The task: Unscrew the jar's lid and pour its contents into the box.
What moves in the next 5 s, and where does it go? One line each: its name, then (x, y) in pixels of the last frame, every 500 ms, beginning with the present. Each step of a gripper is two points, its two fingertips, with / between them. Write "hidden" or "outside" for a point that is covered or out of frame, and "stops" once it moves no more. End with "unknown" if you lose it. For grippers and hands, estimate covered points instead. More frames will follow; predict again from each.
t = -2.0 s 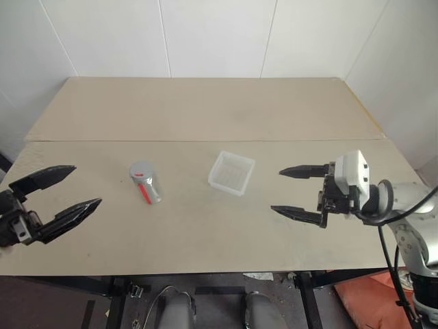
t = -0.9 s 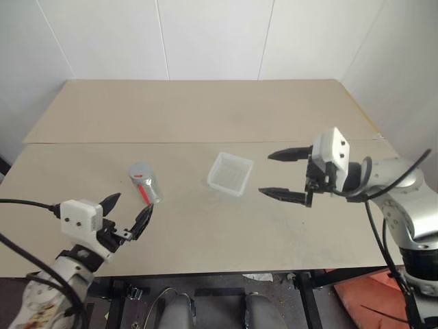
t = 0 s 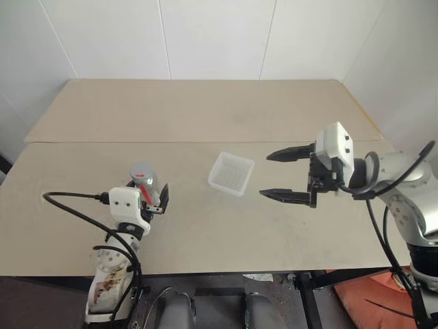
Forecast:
silver jar with red stripe: (146, 185) (146, 185) (153, 185) (184, 157) (211, 169) (212, 171) (214, 175) (211, 190) (198, 173) (194, 175) (188, 177)
grey lid with red mark: (141, 171) (141, 171) (151, 170) (179, 134) (211, 148) (212, 150) (212, 152) (211, 165) (196, 151) (192, 154) (185, 157)
left gripper: (135, 179)/(167, 183) (133, 172)/(166, 175) (143, 171)/(164, 172) (186, 140)/(201, 153) (218, 152)/(222, 173) (220, 154)/(227, 173) (222, 157)/(229, 180) (220, 172)/(224, 196) (207, 155)/(213, 175) (203, 157)/(209, 178) (197, 160)/(202, 182)
right gripper: (266, 158)/(259, 191) (265, 159)/(259, 193) (265, 160)/(258, 195) (238, 132)/(226, 165) (212, 132)/(199, 162) (201, 135)/(189, 156) (192, 138)/(196, 162) (180, 151)/(203, 188) (209, 131)/(204, 167) (216, 123)/(204, 156) (231, 117)/(216, 145)

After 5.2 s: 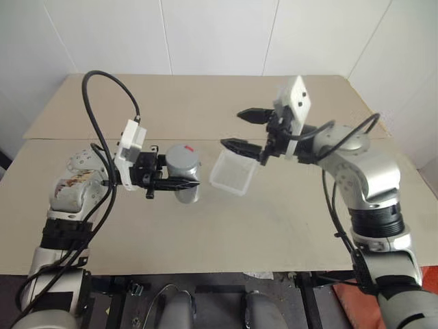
silver jar with red stripe: (185, 178) (195, 175) (200, 172) (196, 173) (194, 176) (198, 177) (199, 177) (197, 175) (194, 167) (205, 138) (221, 129)
grey lid with red mark: (182, 158) (192, 154) (198, 151) (193, 152) (192, 155) (197, 158) (206, 156) (238, 144) (281, 151) (287, 184) (289, 197)
left gripper: (194, 161)/(200, 183) (204, 158)/(210, 179) (209, 156)/(215, 176) (205, 156)/(211, 177) (204, 158)/(209, 179) (208, 160)/(213, 181) (209, 161)/(214, 182) (207, 160)/(212, 180) (203, 154)/(209, 172) (211, 125)/(217, 142) (230, 125)/(235, 134)
right gripper: (237, 114)/(220, 141) (209, 122)/(195, 154) (189, 125)/(176, 161) (203, 126)/(189, 159) (220, 130)/(207, 163) (208, 137)/(197, 172) (202, 136)/(189, 167) (236, 129)/(221, 151) (281, 142)/(266, 154) (280, 151)/(261, 165) (271, 156)/(255, 173)

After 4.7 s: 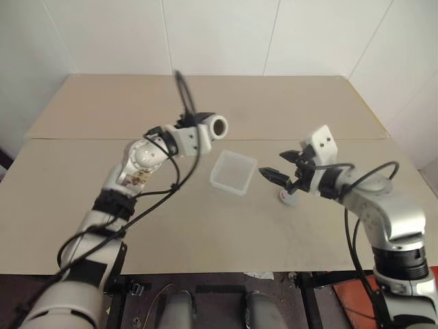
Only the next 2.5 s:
silver jar with red stripe: (209, 126) (229, 132) (235, 124) (214, 142) (194, 159) (184, 166)
left gripper: (215, 114)/(220, 130) (240, 132)/(244, 136) (245, 124)/(250, 126) (219, 138)/(231, 144) (193, 151)/(211, 162) (174, 155)/(203, 174)
right gripper: (279, 154)/(259, 169) (266, 157)/(252, 175) (266, 156)/(251, 173) (266, 155)/(251, 175) stops

